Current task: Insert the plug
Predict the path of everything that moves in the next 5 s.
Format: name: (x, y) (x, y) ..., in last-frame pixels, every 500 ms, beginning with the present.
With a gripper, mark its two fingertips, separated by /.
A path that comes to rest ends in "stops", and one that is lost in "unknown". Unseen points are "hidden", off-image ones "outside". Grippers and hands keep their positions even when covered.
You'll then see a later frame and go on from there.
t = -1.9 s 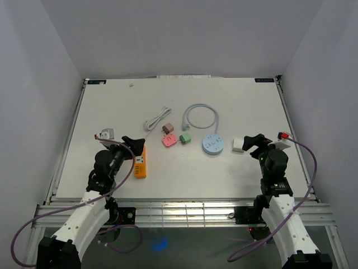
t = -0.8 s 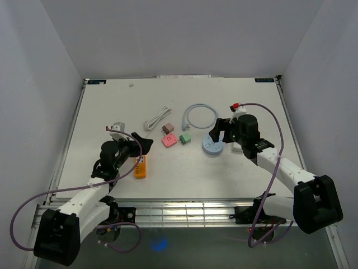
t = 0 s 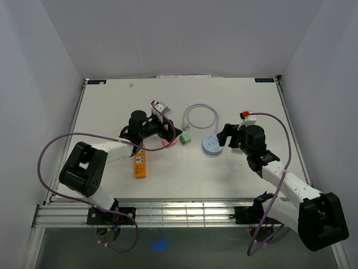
green plug adapter: (185, 138) (185, 138) (185, 138) (186, 137) (187, 144) (193, 143) (194, 143) (194, 143) (201, 139) (213, 139) (214, 140)
robot's left gripper: (171, 122)/(182, 131) (178, 128)/(187, 140) (180, 134)/(187, 145) (181, 134)/(186, 142) (185, 140)/(188, 146) (191, 140)/(193, 148) (192, 139)/(194, 148) (193, 141)/(195, 150) (191, 138)/(196, 156) (184, 134)/(193, 148) (175, 135)/(187, 145)
robot's right gripper: (218, 134)/(234, 133) (219, 135)/(235, 134) (219, 134)/(235, 134) (220, 134)/(235, 134) (212, 134)/(226, 132) (202, 134)/(212, 134) (195, 141)/(203, 141) (195, 140)/(198, 141) (200, 136)/(203, 136) (213, 135)/(218, 134) (212, 137)/(217, 135)

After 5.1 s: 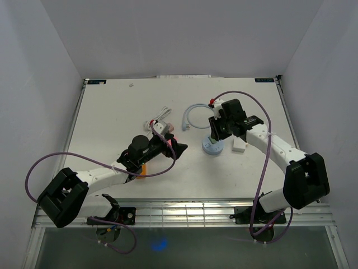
robot's right gripper: (212, 136)/(216, 134) (210, 138)/(215, 136) (208, 138)/(212, 135) (208, 138)/(213, 136) (210, 137)/(214, 134) (213, 136)/(217, 133) (219, 135)/(223, 132) stops

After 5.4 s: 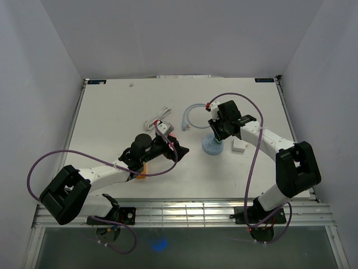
green plug adapter: (218, 139) (218, 139) (214, 138) (210, 138) (208, 138) (205, 138) (202, 138) hidden (202, 139) stops
round blue power strip: (213, 144) (213, 144) (208, 143) (204, 143) (202, 142) (199, 141) (197, 141) stops
robot's left gripper: (177, 139)/(189, 149) (177, 139)/(189, 149) (175, 138)/(187, 147) (172, 138)/(185, 146) (169, 137)/(182, 144) (168, 137)/(182, 144) (168, 137)/(182, 144) (167, 137)/(180, 143) (165, 136)/(179, 142) (162, 120)/(177, 125) (163, 125)/(176, 131)
robot's right gripper: (216, 136)/(221, 134) (216, 135)/(220, 133) (211, 135)/(216, 133) (207, 136)/(212, 134) (205, 135)/(210, 133) (202, 135)/(207, 134) (200, 135)/(205, 134) (199, 136)/(205, 135) (196, 137)/(210, 133) (203, 136)/(218, 130) (203, 136)/(217, 130)

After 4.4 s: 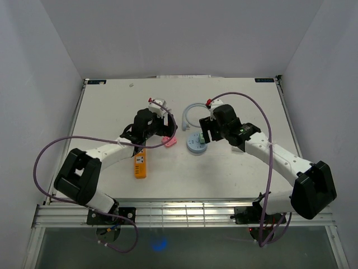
brown plug adapter: hidden (168, 128) (168, 128) (169, 128) (171, 129) (176, 131) (182, 133) (184, 134) (185, 134) (184, 134) (193, 136)
robot's left gripper: (162, 122)/(177, 126) (163, 125)/(176, 132) (161, 125)/(174, 131) (162, 126)/(173, 131) (167, 128)/(173, 131) (177, 129)/(183, 135) (180, 131)/(185, 138) (182, 132)/(186, 140) (182, 132)/(186, 139) (180, 128)/(188, 141) (164, 126)/(178, 135)
robot's right gripper: (203, 135)/(217, 130) (203, 136)/(217, 129) (202, 139)/(215, 132) (201, 141)/(214, 134) (200, 142)/(212, 135) (190, 133)/(200, 129) (188, 128)/(197, 127) (184, 128)/(192, 128) (183, 130)/(189, 130) (184, 131)/(187, 132) (193, 133)/(197, 133)

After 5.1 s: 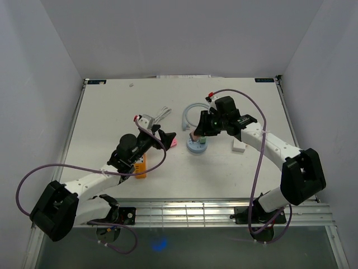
robot's left gripper: (161, 125)/(175, 133) (150, 130)/(166, 133) stops

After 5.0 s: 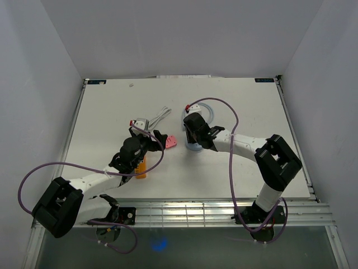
brown plug adapter: hidden (192, 140) (206, 132) hidden (216, 126) hidden (216, 126) stops
pink plug adapter: (169, 142) (169, 142) (169, 142) (169, 142) (169, 142) (169, 142) (169, 142) (168, 143) (175, 150) (180, 154) (181, 152)
round blue power strip: (195, 141) (196, 141) (208, 133) (219, 130) (219, 129) hidden (219, 129) stops
robot's left gripper: (150, 132)/(166, 135) (150, 132)/(166, 135) (149, 132)/(165, 135) (149, 133)/(165, 135) (147, 133)/(164, 135) (136, 134)/(152, 130) (129, 136)/(142, 127) (129, 137)/(142, 128) (130, 137)/(144, 128) (158, 136)/(170, 135) (174, 142)/(182, 143)
robot's right gripper: (190, 137)/(195, 135) (190, 137)/(195, 136) (204, 129)/(209, 128) (213, 132)/(222, 130) (212, 126)/(223, 125) (180, 143)/(195, 135) (168, 146)/(182, 138) (161, 143)/(176, 136) (165, 144)/(176, 138) (178, 159)/(187, 150) (178, 155)/(187, 145)

